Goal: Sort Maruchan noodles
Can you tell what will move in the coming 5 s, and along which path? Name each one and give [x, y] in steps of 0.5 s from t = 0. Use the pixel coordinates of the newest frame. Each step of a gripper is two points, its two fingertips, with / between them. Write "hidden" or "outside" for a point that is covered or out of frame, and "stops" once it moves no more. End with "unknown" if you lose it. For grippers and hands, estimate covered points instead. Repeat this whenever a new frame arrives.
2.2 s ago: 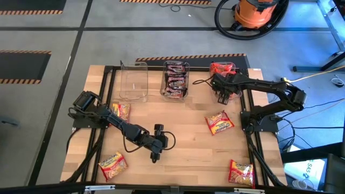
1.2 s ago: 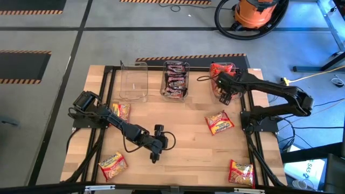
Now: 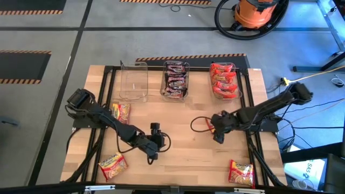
red and yellow Maruchan noodle packet: [219, 123] [219, 123] [208, 127] [194, 132] [192, 131] [186, 127] [185, 127] [185, 127] [185, 127] [183, 127] [181, 128]
robot's left gripper: [166, 137]/[166, 144] [166, 136]/[166, 144] [166, 136]/[166, 144] [168, 133]/[168, 141] [176, 128]/[177, 135] [175, 136]/[175, 143] [174, 128]/[175, 136] [176, 126]/[176, 133] [176, 127]/[176, 134] [176, 128]/[176, 135] [176, 130]/[176, 137]
robot's right gripper: [212, 133]/[215, 126] [211, 127]/[215, 120] [201, 133]/[203, 125] [190, 143]/[189, 134] [207, 140]/[209, 132] [196, 125]/[199, 118] [196, 128]/[200, 122] [195, 128]/[198, 124] [191, 128]/[195, 125] [183, 130]/[188, 125] [179, 130]/[183, 125]

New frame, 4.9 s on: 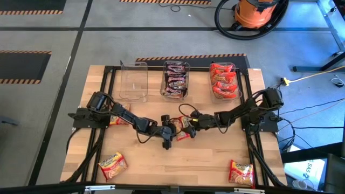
red and yellow Maruchan noodle packet: [181, 128] [182, 129] [181, 129] [179, 129] [177, 131] [174, 132] hidden hidden hidden hidden [155, 120]
robot's left gripper: [176, 129]/[176, 136] [177, 132]/[177, 139] [176, 131]/[176, 138] [167, 130]/[167, 137] [172, 130]/[173, 138] [177, 127]/[177, 137] [175, 128]/[174, 138] [175, 132]/[174, 139] [173, 133]/[173, 137] [167, 131]/[167, 135] [156, 122]/[156, 126]
robot's right gripper: [180, 130]/[184, 125] [178, 132]/[181, 126] [180, 132]/[181, 129] [179, 132]/[180, 129] [178, 135]/[178, 131] [175, 137]/[175, 133] [174, 137]/[174, 133] [174, 138]/[174, 134] [176, 140]/[176, 132] [180, 142]/[179, 133] [184, 137]/[184, 129]

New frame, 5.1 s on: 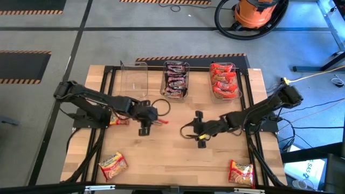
red and yellow Maruchan noodle packet: [155, 120] [144, 95] [138, 76] [136, 71] stops
robot's left gripper: [153, 120]/[153, 124] [146, 97]/[147, 101] [133, 73]/[135, 76] [137, 71]/[139, 74] [138, 73]/[139, 75] [132, 70]/[135, 74] [134, 70]/[137, 74] [136, 68]/[138, 72] [137, 66]/[139, 71] [134, 68]/[137, 72] [136, 72]/[137, 74]
robot's right gripper: [185, 135]/[185, 126] [188, 128]/[188, 119] stops

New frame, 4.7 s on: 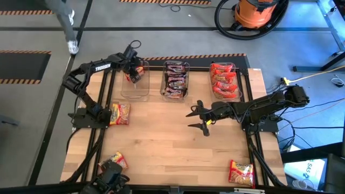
red and yellow Maruchan noodle packet: [120, 114] [120, 114] [120, 114] [120, 114] [120, 114] [120, 114] [120, 114] [119, 116] [119, 117] [141, 124] [157, 129]
robot's left gripper: [134, 71]/[137, 75] [137, 73]/[138, 75] [138, 74]/[139, 75] [138, 70]/[139, 74] [136, 64]/[138, 68] [140, 61]/[142, 65] [129, 100]/[131, 104] [116, 110]/[119, 113] [121, 115]/[124, 119] [142, 125]/[142, 129] [162, 130]/[161, 134]
robot's right gripper: [188, 125]/[186, 117] [188, 125]/[186, 117] [188, 125]/[186, 117] [188, 125]/[186, 117] [187, 125]/[186, 117] [187, 124]/[186, 116] [187, 125]/[186, 117] [187, 124]/[186, 117] [187, 126]/[186, 118] [188, 130]/[187, 122] [183, 132]/[182, 124]

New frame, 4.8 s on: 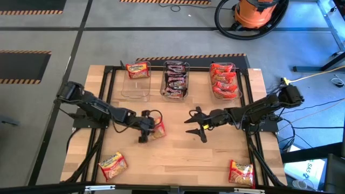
red and yellow Maruchan noodle packet: [155, 129] [159, 130] [164, 131] [169, 132] [168, 133] [167, 133] [168, 133] [167, 133] [166, 134] stops
robot's left gripper: [153, 128]/[152, 132] [170, 129]/[169, 133] [158, 128]/[158, 133] [160, 129]/[160, 134] [162, 130]/[162, 134] [162, 130]/[162, 134] [162, 130]/[162, 135] [162, 130]/[161, 135] [162, 131]/[162, 135] [157, 129]/[157, 134] [160, 124]/[160, 131]
robot's right gripper: [186, 131]/[185, 123] [180, 132]/[181, 124] [178, 130]/[182, 124] [174, 132]/[178, 127] [169, 135]/[173, 129] [168, 135]/[172, 128] [170, 134]/[175, 128] [167, 137]/[171, 131] [166, 135]/[167, 131] [166, 134]/[167, 132] [168, 134]/[168, 130]

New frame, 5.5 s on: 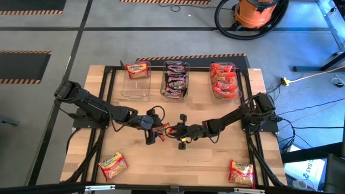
red and yellow Maruchan noodle packet: [162, 131] [162, 132] [161, 133] [161, 133] [162, 133] [159, 126] [150, 106] [142, 85] [137, 74] [136, 75] [136, 79]
robot's left gripper: [163, 125]/[163, 134] [162, 123]/[162, 132] [162, 126]/[162, 135] [163, 128]/[162, 137] [163, 130]/[162, 135] [159, 126]/[159, 129] [145, 107]/[146, 110] [141, 87]/[141, 89] [135, 71]/[136, 73] [134, 72]/[134, 74] [137, 77]/[137, 79]
robot's right gripper: [168, 133]/[168, 129] [167, 136]/[167, 131] [166, 135]/[166, 131] [164, 132]/[165, 127] [164, 133]/[164, 129] [171, 133]/[171, 123] [175, 136]/[175, 126] [174, 136]/[174, 127] [174, 135]/[174, 125] [173, 131]/[172, 122] [172, 134]/[171, 125]

